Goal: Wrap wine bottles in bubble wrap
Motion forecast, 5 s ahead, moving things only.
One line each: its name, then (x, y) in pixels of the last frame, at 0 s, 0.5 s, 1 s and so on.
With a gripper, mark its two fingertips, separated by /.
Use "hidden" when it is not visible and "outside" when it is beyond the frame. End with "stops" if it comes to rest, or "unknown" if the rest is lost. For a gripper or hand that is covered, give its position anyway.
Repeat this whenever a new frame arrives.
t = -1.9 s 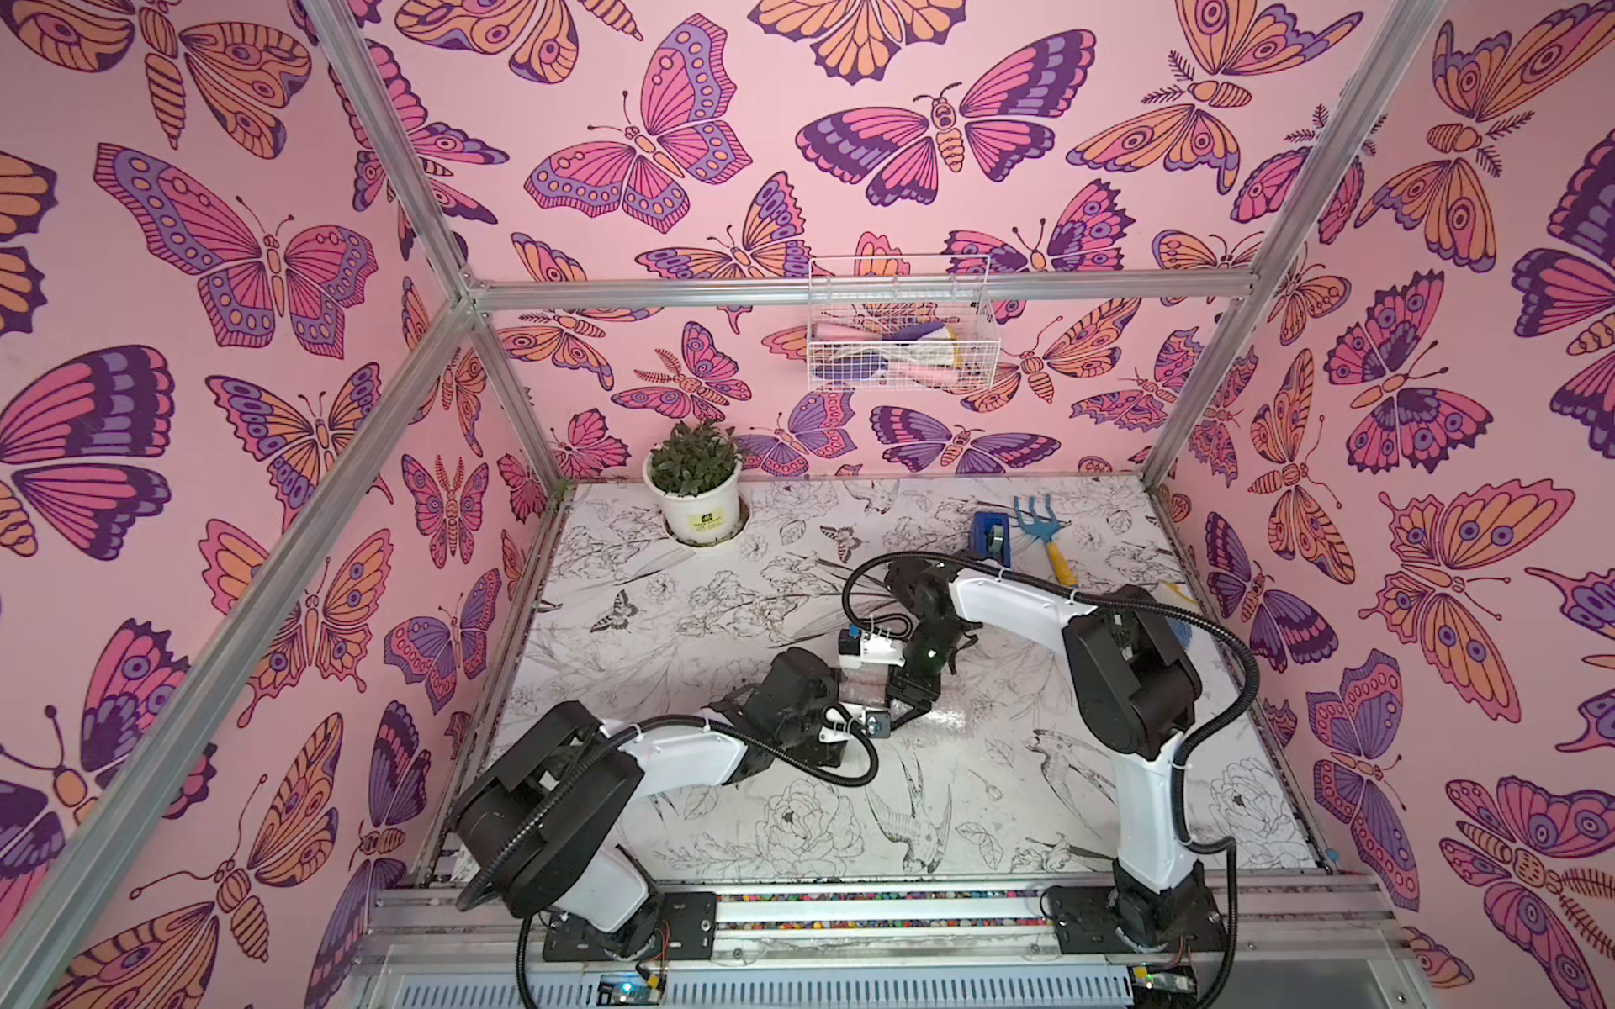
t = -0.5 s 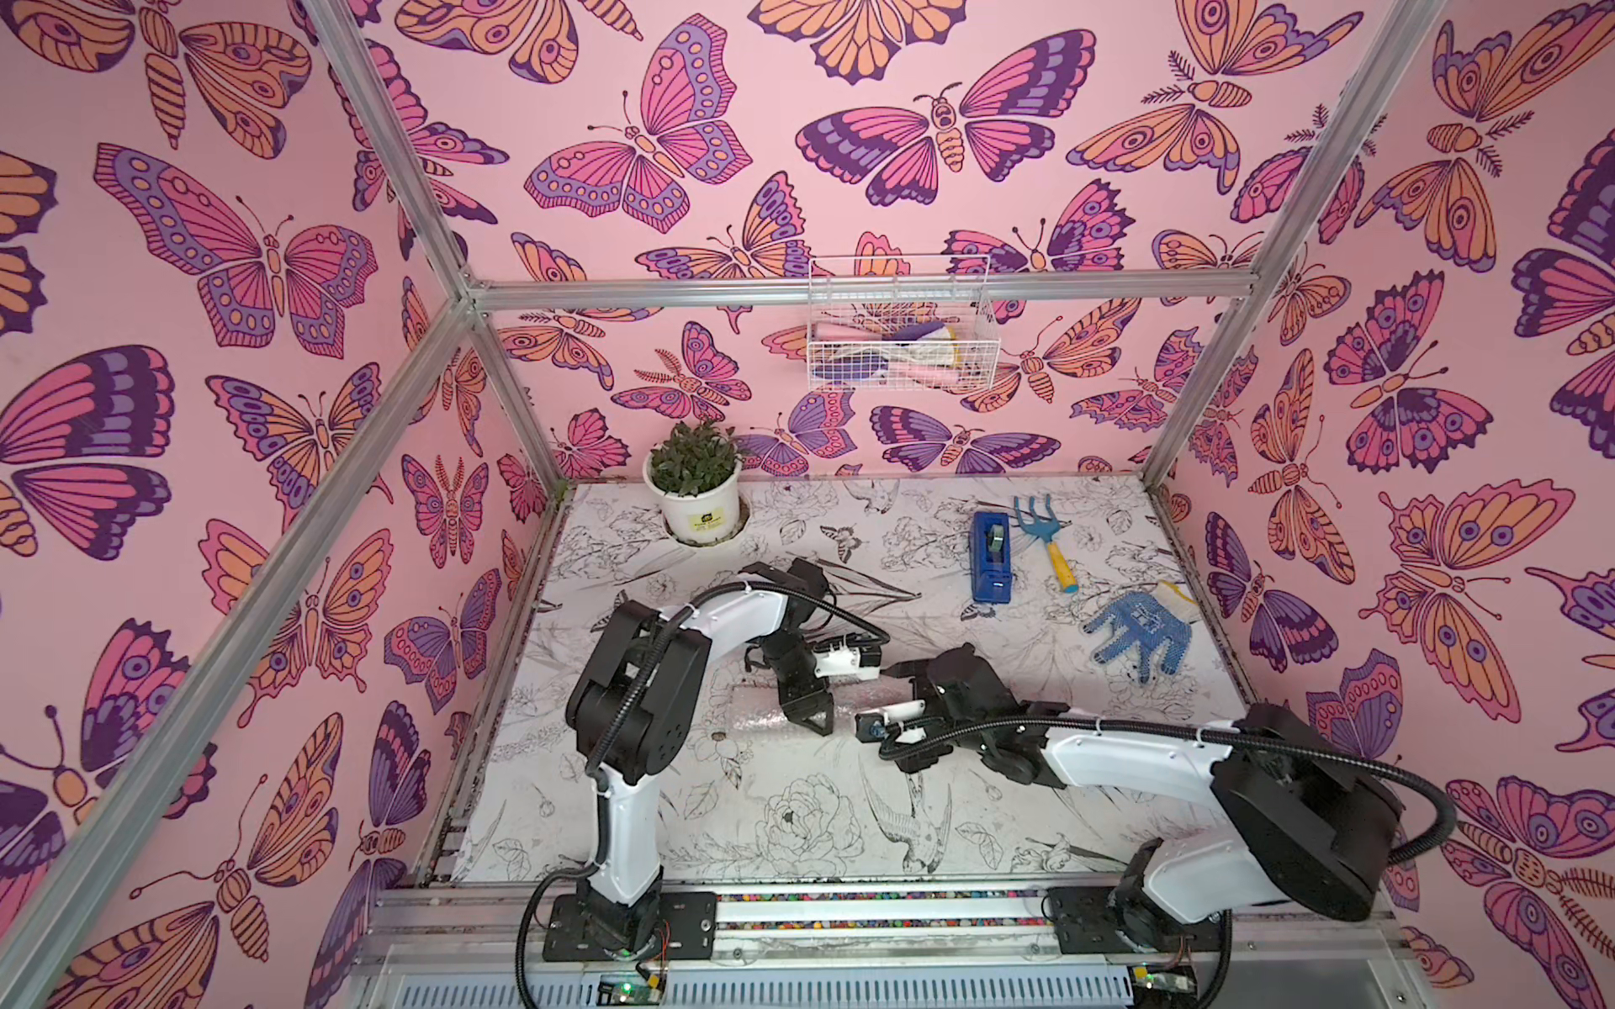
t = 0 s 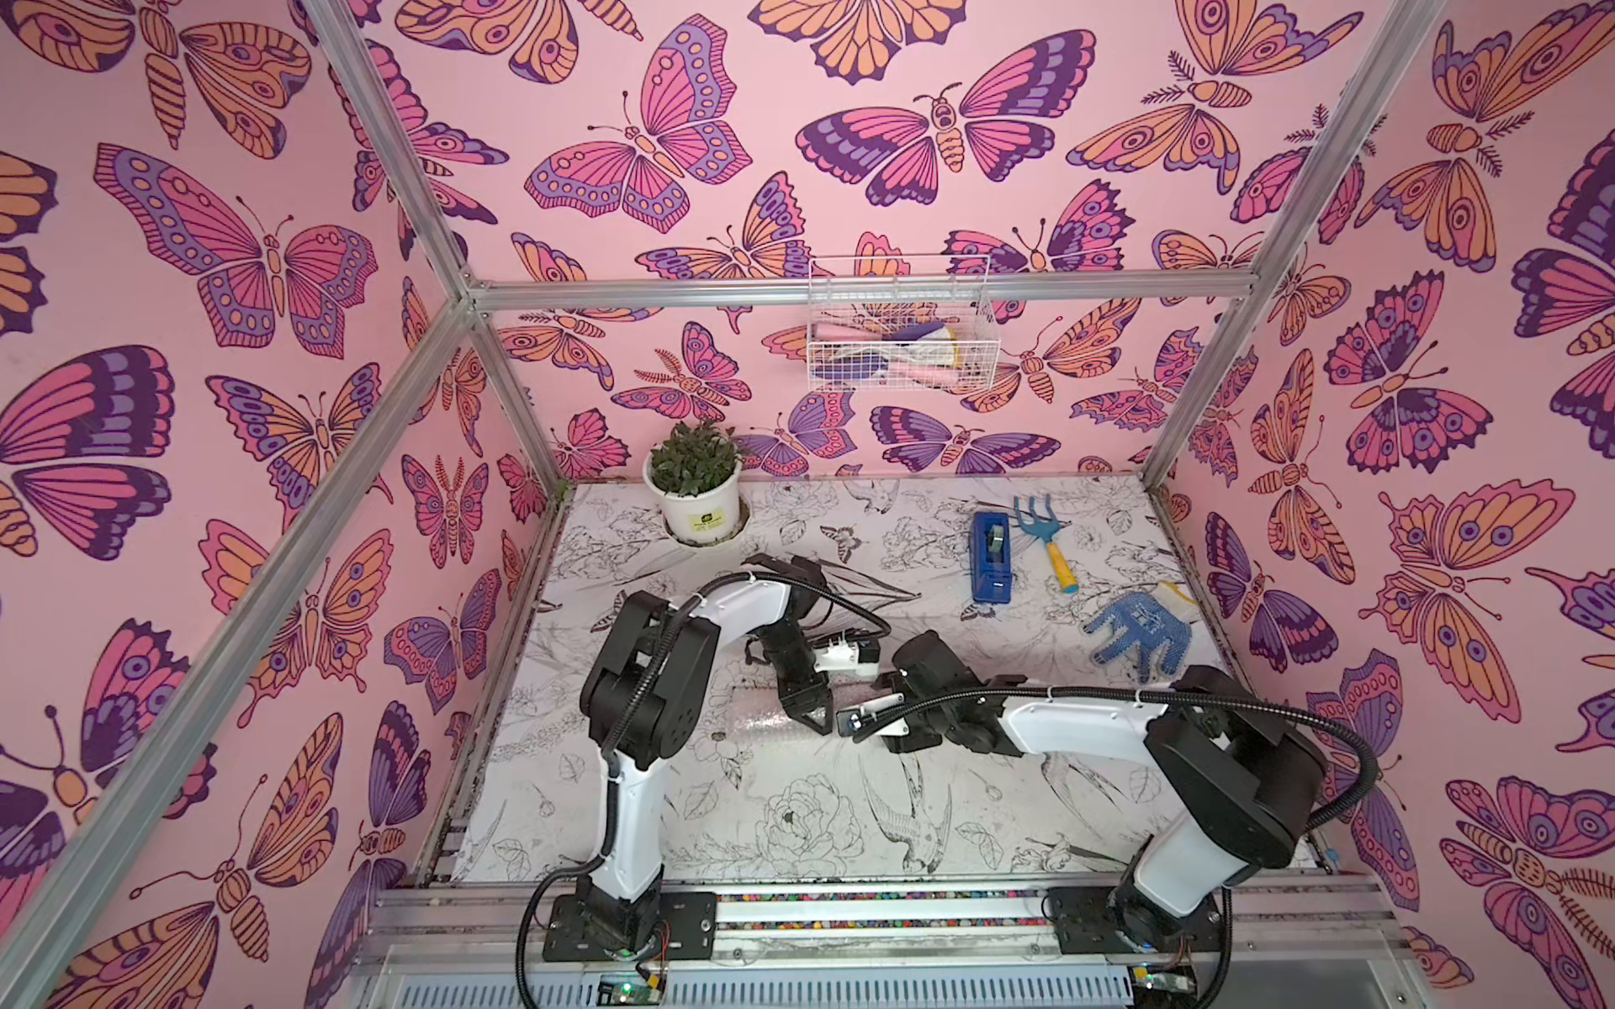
robot's left gripper: (824, 708)/(828, 732) (802, 627)/(822, 685) (794, 648)/(815, 706) (810, 678)/(828, 737) (815, 706)/(826, 741) (836, 718)/(841, 741) (828, 729)/(832, 751) (808, 637)/(823, 690) (787, 627)/(811, 694) (842, 684)/(839, 750) (865, 677)/(862, 716)
robot's right gripper: (880, 729)/(874, 688) (870, 709)/(869, 706) (882, 742)/(875, 696) (896, 735)/(897, 666) (905, 700)/(918, 633) (897, 748)/(893, 678) (890, 744)/(880, 687) (890, 735)/(883, 700) (890, 732)/(886, 701) stops

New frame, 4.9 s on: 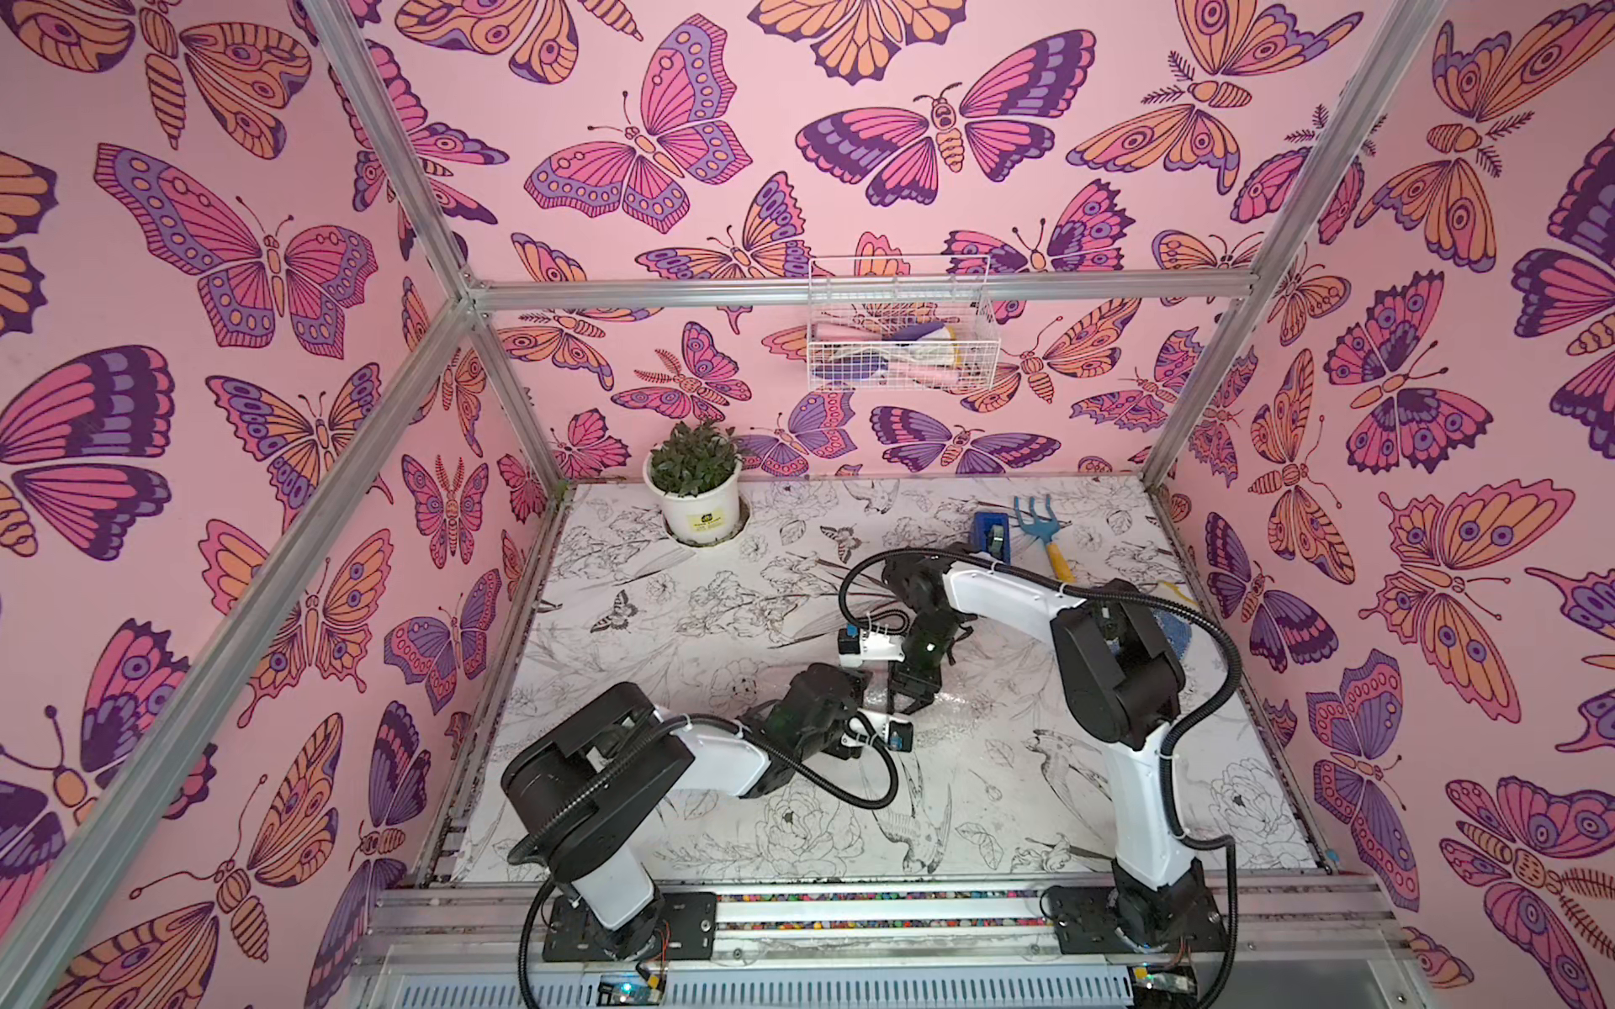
bubble-wrapped wine bottle: (853, 704) (850, 704) (845, 701) (829, 699) (823, 702) (823, 706) (825, 696) (831, 690) (833, 686) (823, 686) (792, 696)
robot's left gripper: (867, 673)/(863, 720) (861, 681)/(858, 716) (840, 692)/(839, 728) (836, 700)/(838, 729) (825, 705)/(828, 734) (815, 650)/(826, 704) (789, 625)/(810, 693) (840, 669)/(837, 733) (845, 670)/(844, 705) (832, 674)/(833, 710) (810, 678)/(825, 710)
robot's right gripper: (891, 721)/(891, 698) (891, 715)/(898, 671) (930, 701)/(950, 641) (896, 751)/(890, 683) (886, 721)/(878, 670) (885, 728)/(878, 692) (884, 718)/(885, 689) (886, 725)/(891, 702) (884, 716)/(889, 695) (897, 676)/(918, 636) (1019, 582)/(1057, 600)

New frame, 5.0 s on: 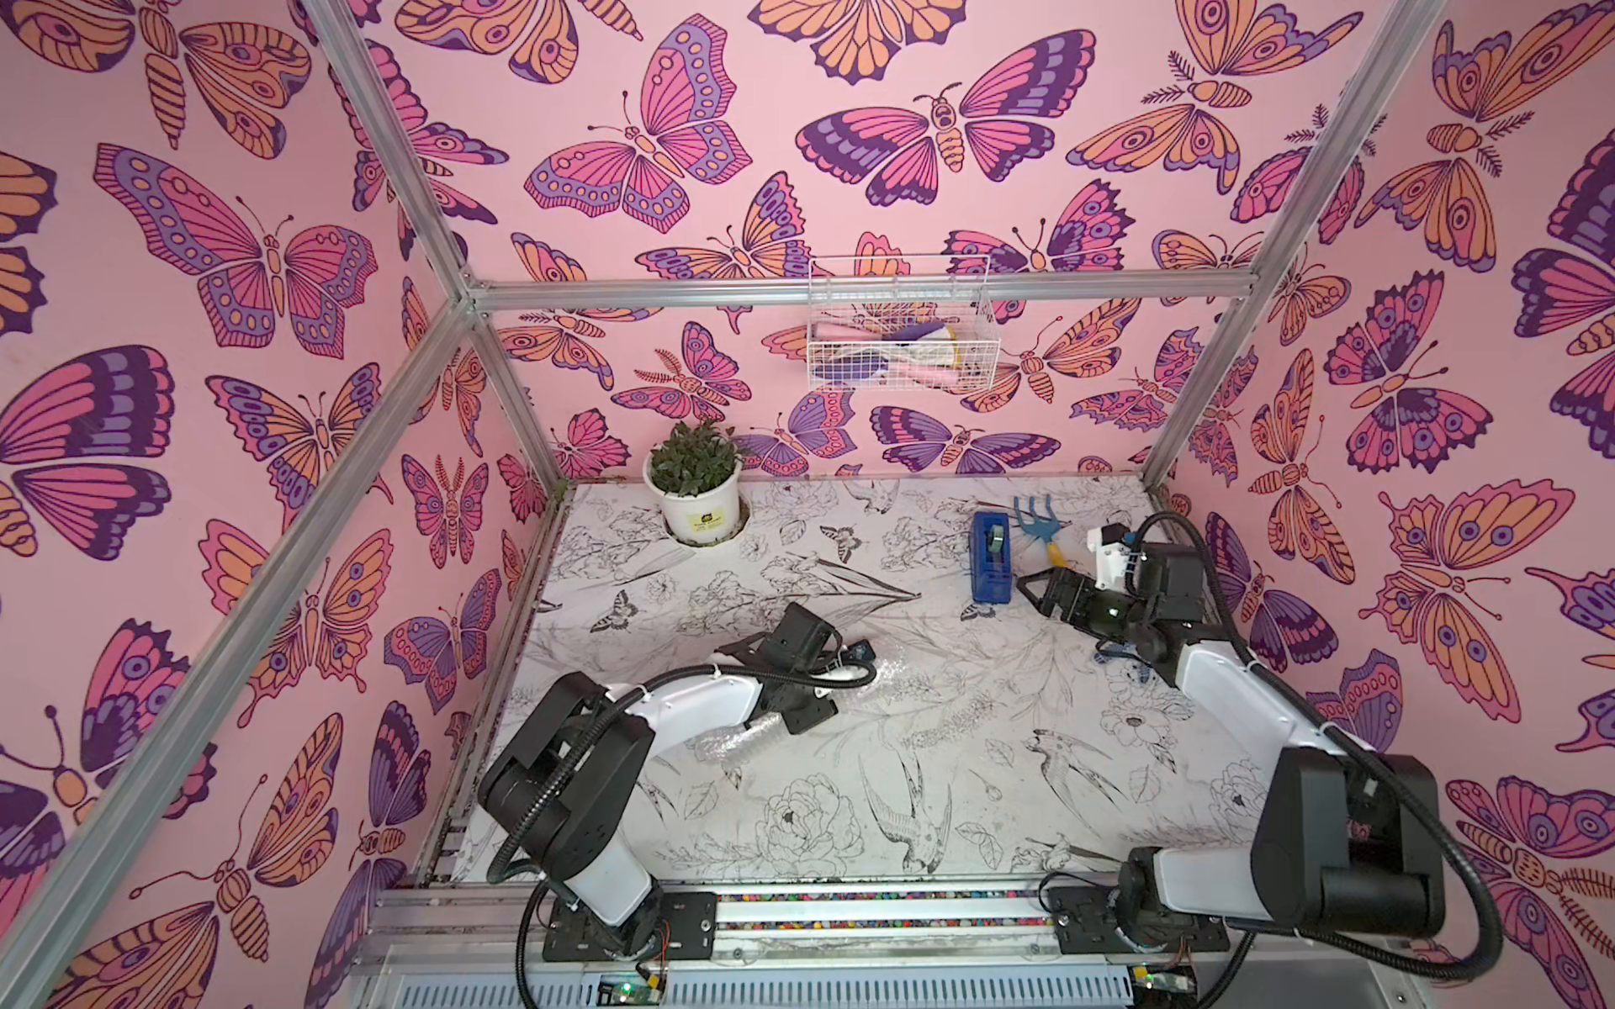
robot's right gripper: (1019, 582)/(1057, 600) (998, 581)/(1019, 608) (983, 573)/(996, 598) (983, 574)/(991, 592) (986, 575)/(989, 583) (989, 578)/(989, 579) (990, 576)/(991, 577) (990, 566)/(991, 566) (992, 572)/(992, 573) (992, 576)/(993, 577) (997, 599)/(998, 600)

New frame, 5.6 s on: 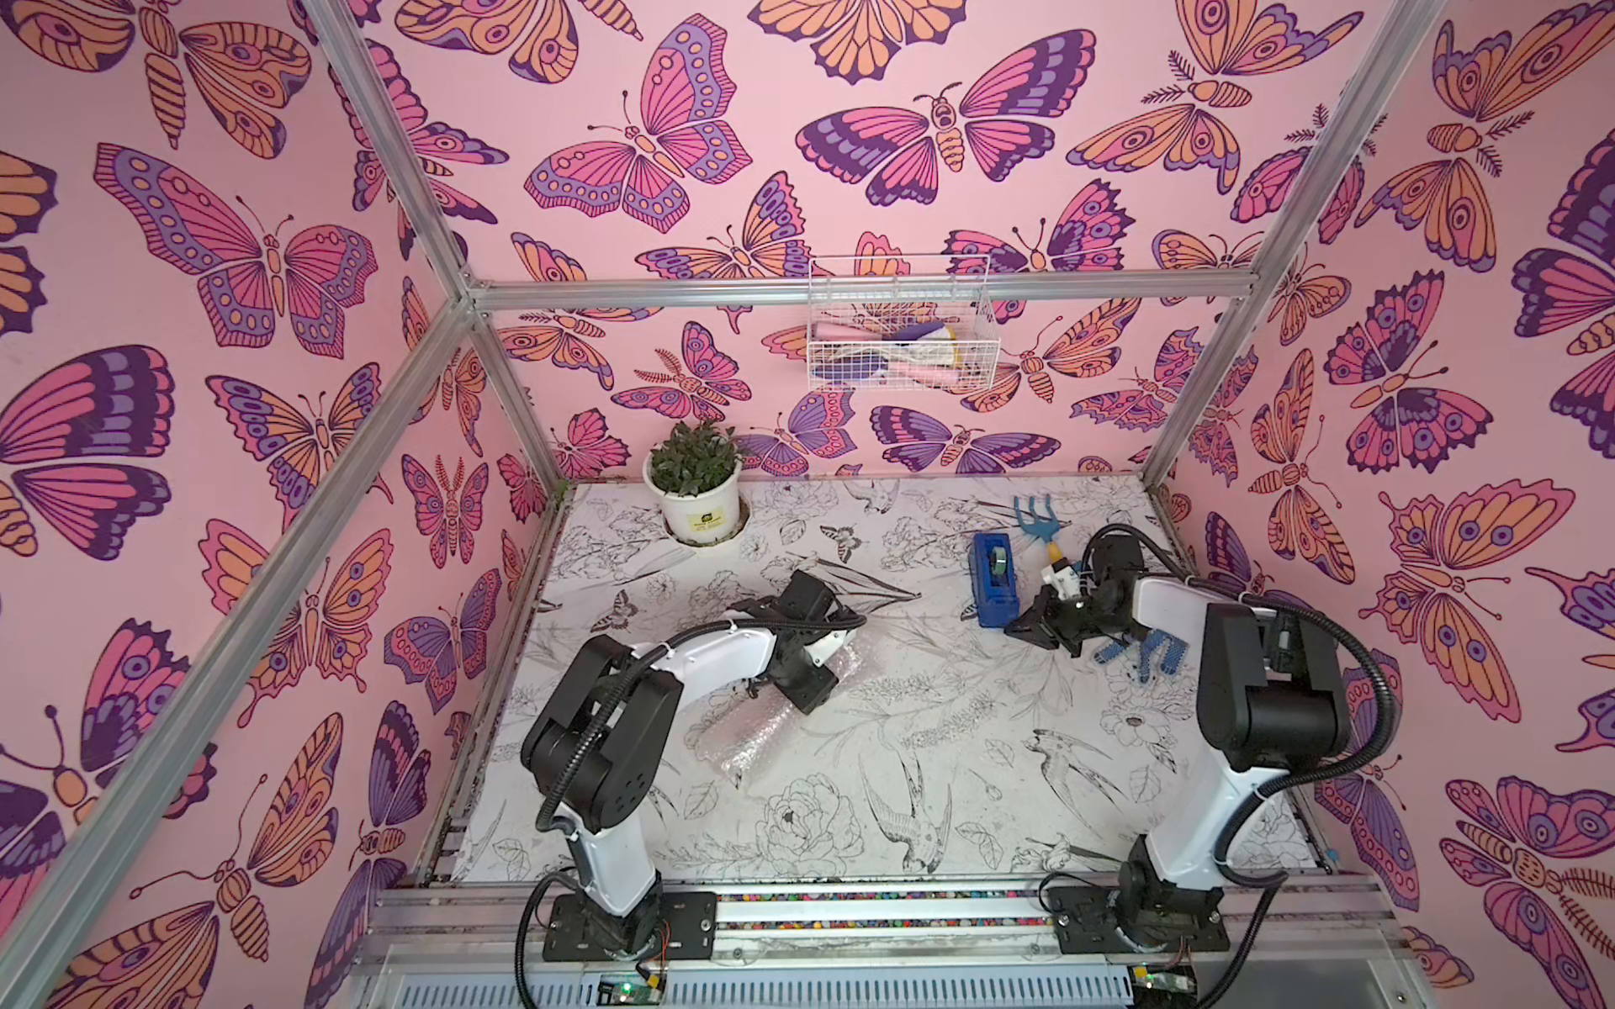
robot's right gripper: (1006, 631)/(1006, 631) (1025, 646)/(1026, 647) (987, 644)/(988, 644) (900, 711)/(901, 711) (872, 714)/(873, 714) (864, 711)/(865, 711) (859, 704)/(860, 704) (859, 706)/(866, 708) (879, 704)/(904, 713) (893, 703)/(893, 703) (841, 690)/(842, 690)

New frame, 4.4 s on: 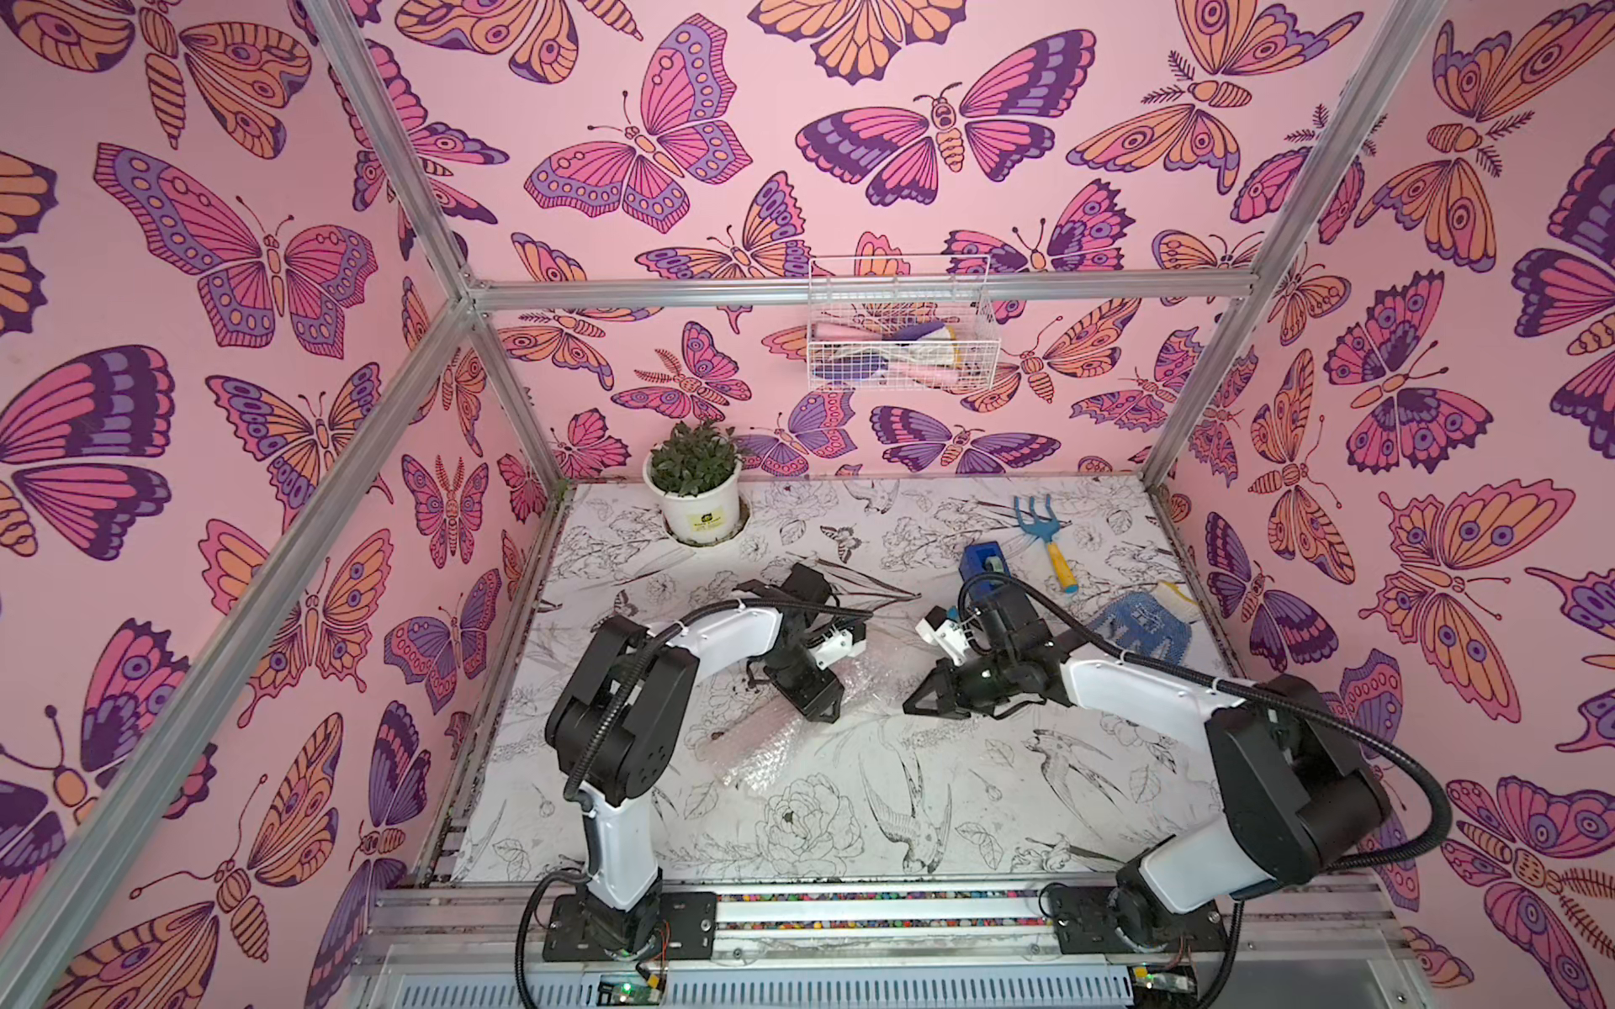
robot's left gripper: (814, 700)/(835, 720) (814, 700)/(835, 720) (813, 699)/(834, 719) (810, 698)/(831, 718) (810, 698)/(831, 718) (807, 696)/(830, 716) (808, 679)/(842, 708) (793, 597)/(844, 636) (634, 635)/(700, 637) (608, 639)/(672, 630) (613, 622)/(676, 614)
robot's right gripper: (904, 709)/(905, 709) (846, 696)/(847, 696) (841, 687)/(841, 688) (853, 691)/(853, 691) (870, 699)/(870, 699) (865, 690)/(866, 691) (935, 662)/(966, 665) (995, 627)/(1056, 624) (1059, 617)/(1127, 626) stops

